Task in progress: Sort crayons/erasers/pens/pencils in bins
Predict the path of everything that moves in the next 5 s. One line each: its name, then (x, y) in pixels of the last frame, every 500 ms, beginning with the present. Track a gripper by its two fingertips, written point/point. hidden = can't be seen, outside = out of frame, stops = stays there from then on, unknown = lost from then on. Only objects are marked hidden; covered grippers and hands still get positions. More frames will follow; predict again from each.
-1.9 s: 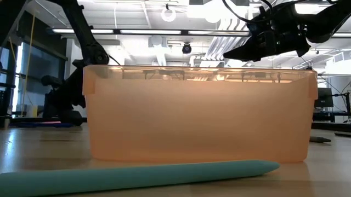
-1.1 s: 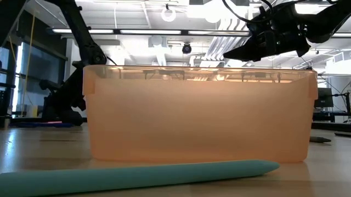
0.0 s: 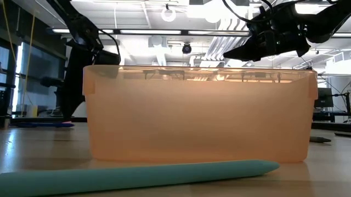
pink pen: (63, 123) (63, 123) (65, 118) (68, 114) (68, 118) (68, 123) stops
robot's left gripper: (66, 116)/(67, 117) (56, 122)/(64, 125) (60, 125)/(60, 126) (58, 114)/(58, 114) (86, 96)/(86, 96) (96, 90)/(96, 90) (79, 103)/(79, 103) (80, 107)/(81, 107) (74, 113)/(74, 113) (73, 116)/(73, 116) (74, 121)/(74, 121)

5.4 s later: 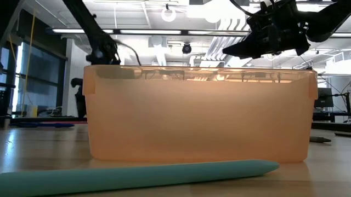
robot's left gripper: (79, 115)/(79, 115) (105, 117)/(105, 117) (100, 98)/(100, 98) (78, 103)/(78, 103) (93, 98)/(93, 98) (89, 109)/(89, 109) (72, 113)/(72, 113) (86, 114)/(86, 114) (106, 112)/(106, 112) (69, 112)/(69, 112) (64, 118)/(66, 119)

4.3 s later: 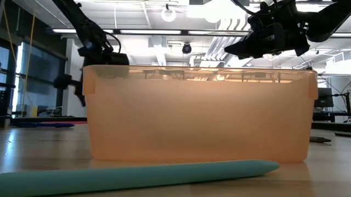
robot's left gripper: (82, 105)/(82, 105) (65, 119)/(67, 119) (63, 116)/(63, 116) (63, 117)/(64, 117) (69, 120)/(69, 120) (99, 99)/(99, 99) (83, 112)/(83, 112) (87, 113)/(90, 115) (83, 116)/(87, 118) (85, 114)/(88, 116) (86, 107)/(89, 108)

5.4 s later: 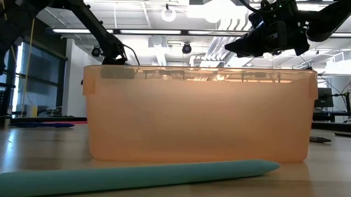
pink pen: (68, 123) (68, 123) (68, 123) (68, 123) (68, 123) (68, 123) (78, 118) (90, 112) hidden hidden hidden
robot's left gripper: (88, 108)/(91, 109) (110, 111)/(110, 111) (128, 107)/(128, 107) (90, 106)/(90, 106) (85, 115)/(88, 117) (84, 123)/(87, 124) (91, 124)/(91, 124) (107, 112)/(107, 112) (133, 85)/(134, 85) (152, 80)/(152, 80) (115, 97)/(115, 97)

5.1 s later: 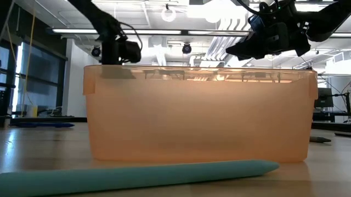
robot's left gripper: (108, 101)/(109, 101) (105, 108)/(111, 108) (101, 115)/(108, 115) (101, 120)/(106, 120) (114, 111)/(114, 111) (159, 79)/(159, 79) (165, 99)/(165, 99) (153, 106)/(153, 106) (155, 111)/(155, 111) (156, 90)/(157, 91) (149, 95)/(149, 95)
robot's right gripper: (226, 51)/(226, 51) (226, 51)/(226, 51) (226, 51)/(226, 51) (226, 51)/(226, 51) (226, 51)/(226, 51) (223, 54)/(223, 54) (220, 47)/(220, 47) (220, 47)/(220, 47) (220, 48)/(220, 48) (218, 47)/(218, 47) (216, 45)/(216, 45)

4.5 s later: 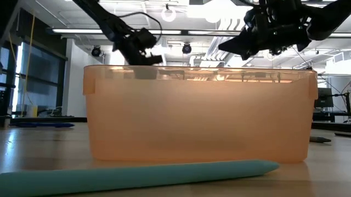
dark grey crayon: (303, 139) (303, 139) (303, 139) (303, 139) (303, 139) (292, 112) (278, 78) (217, 48) (194, 111) (176, 154) (176, 154)
robot's left gripper: (156, 90)/(157, 91) (149, 95)/(149, 95) (150, 73)/(150, 73) (147, 50)/(147, 50) (147, 46)/(147, 46) (135, 54)/(135, 54) (133, 58)/(133, 58) (133, 57)/(133, 57) (133, 56)/(133, 56) (131, 51)/(131, 51) (131, 34)/(131, 34)
robot's right gripper: (218, 47)/(218, 47) (216, 45)/(216, 45) (242, 48)/(242, 48) (289, 92)/(290, 93) (294, 132)/(301, 132) (298, 143)/(301, 142) (288, 96)/(289, 96) (216, 49)/(216, 51) (194, 93)/(195, 95) (214, 53)/(213, 58) (247, 27)/(247, 27)

